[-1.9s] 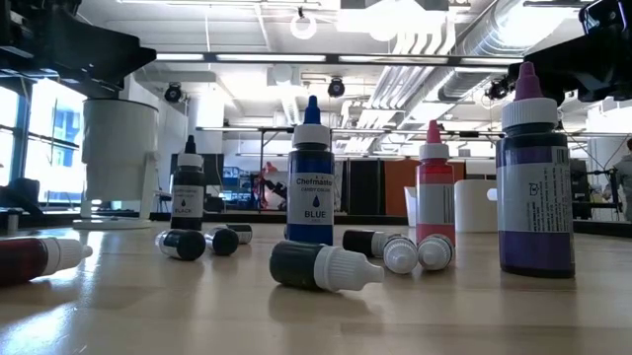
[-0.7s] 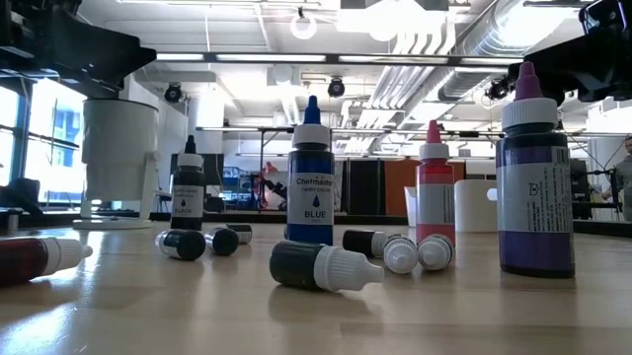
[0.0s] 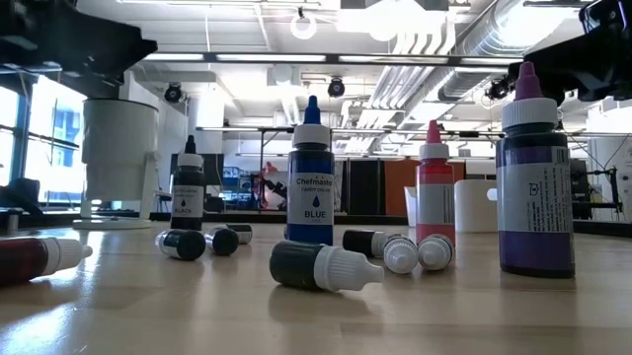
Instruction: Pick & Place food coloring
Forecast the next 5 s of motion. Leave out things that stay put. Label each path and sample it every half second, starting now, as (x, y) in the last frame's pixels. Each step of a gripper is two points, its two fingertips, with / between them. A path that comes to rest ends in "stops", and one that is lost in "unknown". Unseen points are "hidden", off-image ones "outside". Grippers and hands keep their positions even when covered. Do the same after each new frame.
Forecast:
pink food coloring bottle: (434, 191) (434, 191) (434, 191) (434, 191) (434, 191) (431, 190) (428, 189) (415, 128) (413, 95) (438, 164) (448, 193)
robot's left gripper: (156, 42)/(142, 29) (149, 20)/(129, 4) (137, 10)/outside outside outside outside outside stops
robot's right gripper: (522, 63)/(511, 69) (521, 23)/(511, 30) (509, 9)/(507, 15) (473, 26)/(466, 37) (418, 105)/(411, 110) (416, 150)/(409, 154) (412, 152)/(407, 155) (391, 83)/(390, 85) (434, 52)/(435, 51) (434, 147)/(436, 147) (437, 172)/(440, 172)

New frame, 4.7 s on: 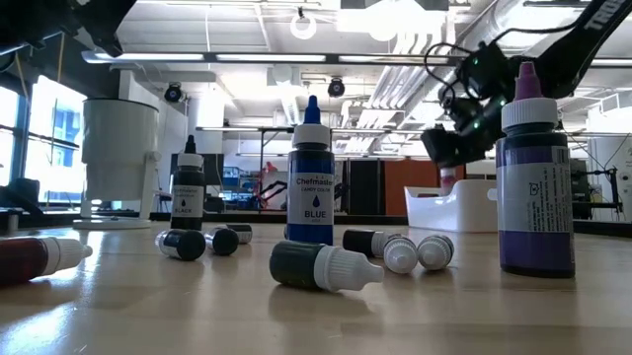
blue food coloring bottle: (311, 183) (311, 183) (311, 183) (311, 183) (311, 183) (306, 183) (305, 183) (304, 184) (303, 184) (361, 158) (434, 125)
robot's right gripper: (440, 167)/(442, 167) (437, 173)/(442, 171) (426, 120)/(434, 119) (393, 22)/(390, 31) (333, 61)/(328, 70) (279, 94)/(274, 100) (281, 77)/(272, 87) (296, 117)/(283, 128) (290, 131)/(287, 133) (335, 65)/(334, 65) (425, 75)/(426, 75)

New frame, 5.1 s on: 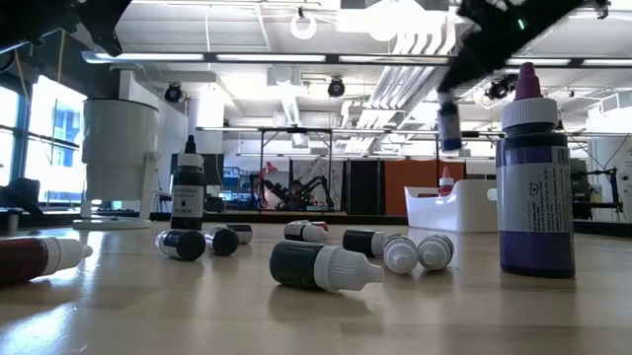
blue food coloring bottle: (448, 118) (457, 149) (466, 179) (469, 194) stops
purple food coloring bottle: (534, 178) (534, 178) (534, 178) (534, 178) (534, 178) (534, 178) (534, 178) (534, 178) (534, 178) (534, 178) (514, 155)
robot's right gripper: (438, 92)/(439, 92) (466, 141)/(468, 141) (463, 166)/(465, 166) (459, 175)/(463, 175) (455, 142)/(462, 143) (424, 44)/(427, 48) (395, 40)/(392, 48) (437, 12)/(422, 26) (511, 45)/(478, 58) (519, 52)/(484, 64) (484, 105)/(475, 107)

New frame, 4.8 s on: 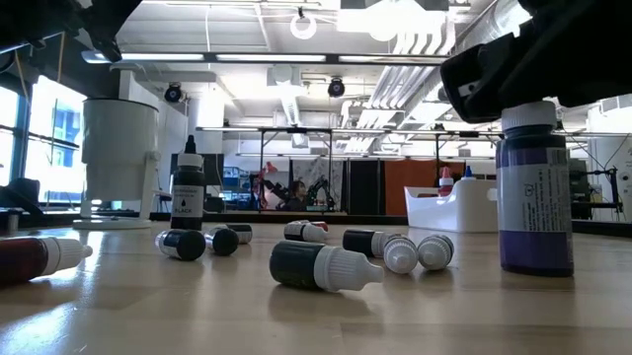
purple food coloring bottle: (533, 178) (486, 119) (454, 79) (477, 123) (484, 174) (497, 189) (493, 193) stops
robot's left gripper: outside outside outside outside outside outside outside outside (156, 8)/outside (196, 36)/(193, 23) (209, 117)/(215, 107)
robot's right gripper: (496, 103)/(472, 109) (449, 63)/(446, 64) (432, 32)/(432, 32) (452, 97)/(453, 97) (473, 149)/(474, 149) (480, 164)/(481, 164) (475, 166)/(478, 166) (429, 80)/(432, 81) (351, 56)/(352, 56) (369, 52)/(369, 53) (381, 87)/(382, 89)

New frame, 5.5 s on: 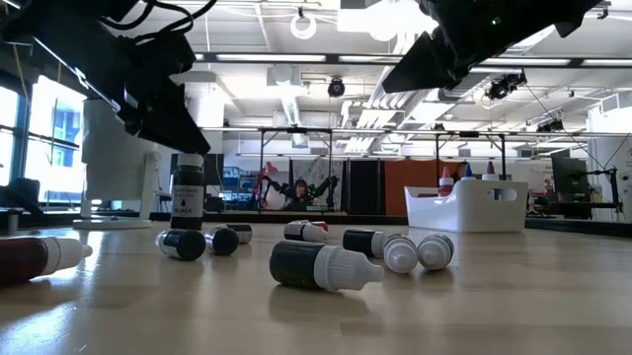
black food coloring bottle: (188, 194) (195, 187) (289, 104) (396, 110) (475, 136) (453, 170) (420, 181) (419, 193) stops
robot's left gripper: (203, 153)/(210, 150) (215, 144)/(216, 143) (291, 70)/(292, 68) (416, 78)/(417, 76) (472, 104)/(474, 102) (458, 143)/(461, 142) (416, 151)/(418, 151) (420, 168)/(422, 168) (419, 166)/(426, 164) (398, 99)/(403, 96) (296, 35)/(298, 28)
robot's right gripper: (381, 87)/(382, 88) (381, 86)/(382, 87) (472, 66)/(470, 70) (596, 166)/(593, 169) outside outside outside outside outside outside (541, 166)/(540, 168)

